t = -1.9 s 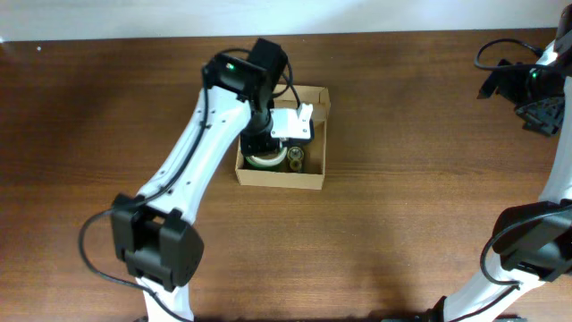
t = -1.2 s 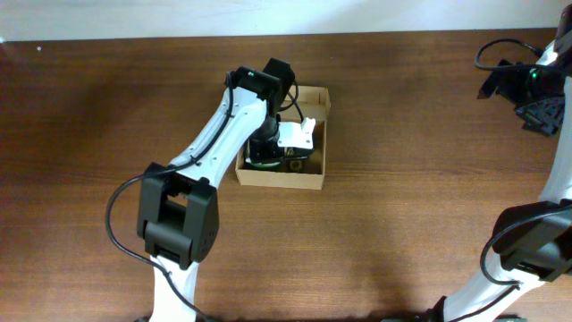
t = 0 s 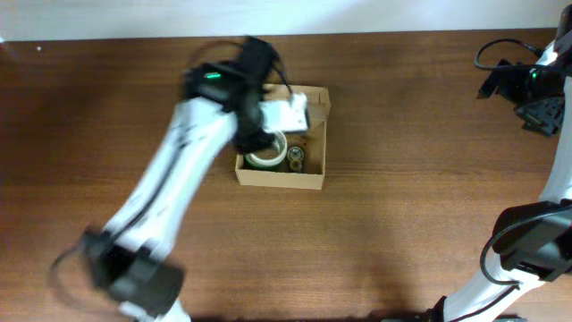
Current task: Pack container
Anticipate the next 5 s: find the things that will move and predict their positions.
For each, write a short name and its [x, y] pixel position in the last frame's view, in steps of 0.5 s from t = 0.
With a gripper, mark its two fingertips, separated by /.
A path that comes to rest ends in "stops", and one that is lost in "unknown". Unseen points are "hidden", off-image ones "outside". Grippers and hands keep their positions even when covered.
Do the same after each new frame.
blue pen: hidden [191, 171] [191, 171] [191, 171] [191, 175] [186, 121] [239, 110] [279, 146] [280, 162] stops
robot's left gripper: [263, 133]/[266, 145] [142, 125]/[158, 130] [177, 164]/[192, 166] [192, 169]/[205, 171] [196, 175]/[196, 175] [188, 129]/[188, 129] [255, 103]/[255, 104] [282, 155]/[282, 155] [285, 164]/[285, 164] stops

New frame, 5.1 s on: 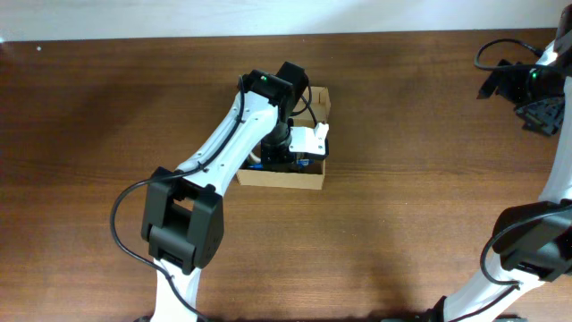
cardboard box with lid: [282, 137] [282, 137] [282, 137] [282, 137] [282, 137] [282, 137] [282, 137] [282, 137] [283, 129] [283, 122] [280, 133]
robot's left gripper: [285, 166]/[285, 166] [287, 166]/[287, 175] [281, 137]/[284, 158] [136, 67]/[165, 79] [141, 85]/[141, 85] [200, 97]/[200, 97] [222, 118]/[222, 118] [239, 116]/[239, 116] [249, 96]/[249, 96] [245, 85]/[245, 85] [242, 63]/[242, 63]
robot's right gripper: [480, 97]/[522, 124] [480, 97]/[522, 124] [480, 97]/[522, 124] [485, 81]/[525, 108] [493, 80]/[514, 94] [423, 107]/[423, 107] [358, 120]/[358, 120] [332, 118]/[332, 118] [325, 104]/[325, 104] [320, 99]/[320, 99] [316, 91]/[316, 91]

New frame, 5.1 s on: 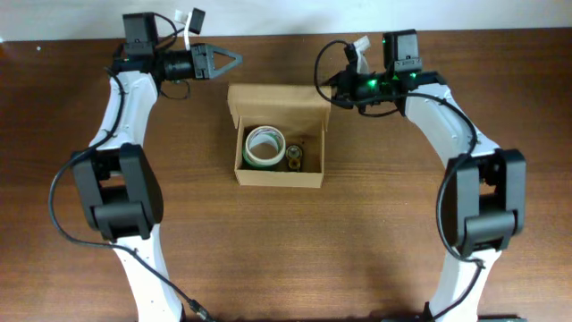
cardboard box with lid: [280, 135] [280, 151] stops
robot's left gripper: [241, 59]/[241, 59] [246, 108]/[246, 108] [247, 144]/[247, 144] [248, 155]/[248, 155] [210, 99]/[214, 100] [134, 123]/[151, 125] [109, 219]/[161, 218] [104, 219]/[164, 217] stops
robot's right gripper: [315, 94]/[315, 94] [315, 124]/[316, 124] [314, 148]/[314, 148] [314, 162]/[314, 162] [375, 106]/[375, 106] [450, 101]/[451, 101] [480, 229]/[483, 230] [448, 224]/[508, 228] [448, 224]/[508, 228] [459, 194]/[512, 210] [441, 203]/[486, 220]

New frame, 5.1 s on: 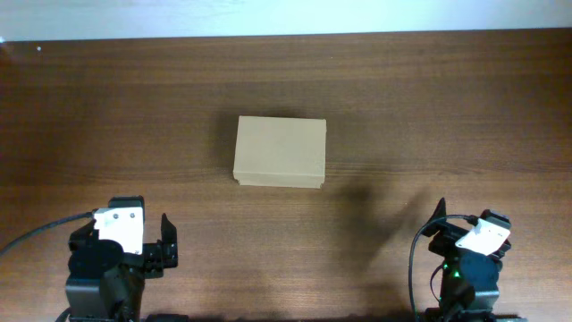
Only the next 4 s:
robot's left gripper: [103, 220]/[163, 217] [103, 220]/[163, 217] [99, 220]/[161, 216] [60, 198]/[131, 182] [95, 197]/[154, 183] [127, 205]/[177, 197] stops

